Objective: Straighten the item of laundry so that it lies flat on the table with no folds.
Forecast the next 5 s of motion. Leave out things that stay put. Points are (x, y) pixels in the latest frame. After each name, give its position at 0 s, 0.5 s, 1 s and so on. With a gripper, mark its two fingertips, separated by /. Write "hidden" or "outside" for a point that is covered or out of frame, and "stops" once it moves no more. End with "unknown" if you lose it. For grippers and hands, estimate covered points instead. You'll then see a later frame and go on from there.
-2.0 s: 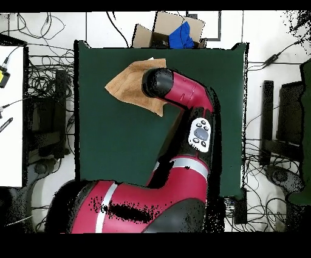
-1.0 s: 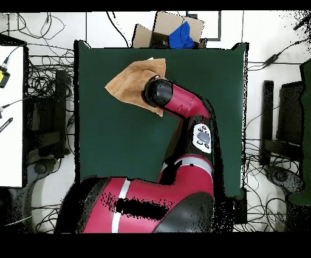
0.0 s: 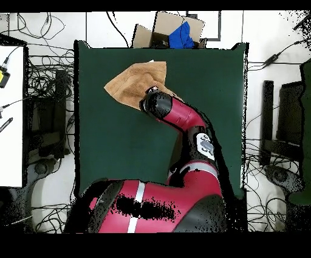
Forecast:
tan towel: (144, 90) (143, 95) (143, 104) (143, 109) stops
gripper: (154, 93)/(158, 100) (151, 103)/(155, 111) (147, 115)/(152, 122) (145, 121)/(150, 129) (145, 122)/(150, 129) (144, 122)/(149, 129) (140, 119)/(145, 126) (140, 108)/(146, 116) (147, 93)/(153, 101) (159, 75)/(166, 84) (169, 64)/(175, 73)

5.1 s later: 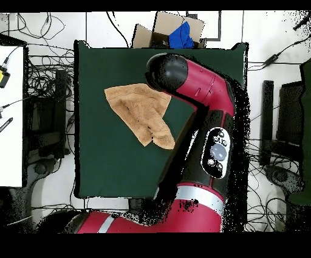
gripper: (169, 63)/(175, 72) (168, 64)/(175, 73) (164, 67)/(171, 76) (173, 62)/(180, 71) (180, 56)/(187, 65) (177, 51)/(185, 60) (173, 46)/(182, 54) (169, 42)/(180, 47) (173, 39)/(184, 43) (170, 39)/(182, 41) (164, 39)/(176, 41)

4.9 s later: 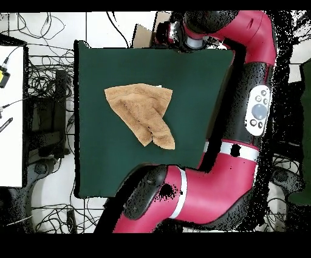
gripper: (166, 40)/(178, 41) (159, 42)/(170, 43) (159, 53)/(169, 56) (173, 67)/(181, 71) (169, 76)/(177, 80) (166, 80)/(174, 83) (161, 83)/(170, 86) (156, 87)/(164, 90) (154, 97)/(162, 101) (154, 105)/(161, 109) (154, 106)/(162, 110)

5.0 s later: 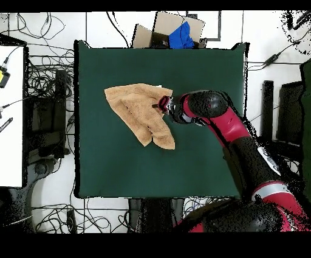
gripper: (154, 106)/(161, 110) (152, 105)/(159, 109) (152, 107)/(159, 110) (154, 103)/(162, 107) (160, 98)/(168, 102) (166, 92)/(173, 95) (164, 93)/(172, 96) (159, 95)/(167, 98) (150, 92)/(158, 95) (144, 91)/(152, 95) (148, 87)/(155, 92)

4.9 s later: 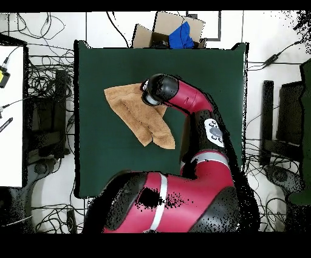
gripper: (145, 88)/(153, 93) (159, 78)/(167, 83) (173, 63)/(180, 68) (172, 57)/(180, 62) (171, 54)/(179, 59) (173, 46)/(181, 51) (174, 40)/(183, 46) (174, 40)/(183, 45) (176, 44)/(184, 49) (179, 53)/(188, 59) (182, 63)/(190, 69)

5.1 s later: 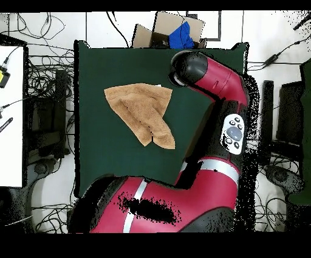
gripper: (183, 65)/(191, 71) (182, 74)/(190, 81) (179, 85)/(187, 91) (177, 92)/(184, 99) (166, 94)/(173, 101) (154, 95)/(160, 102) (147, 96)/(153, 103) (141, 99)/(147, 106) stops

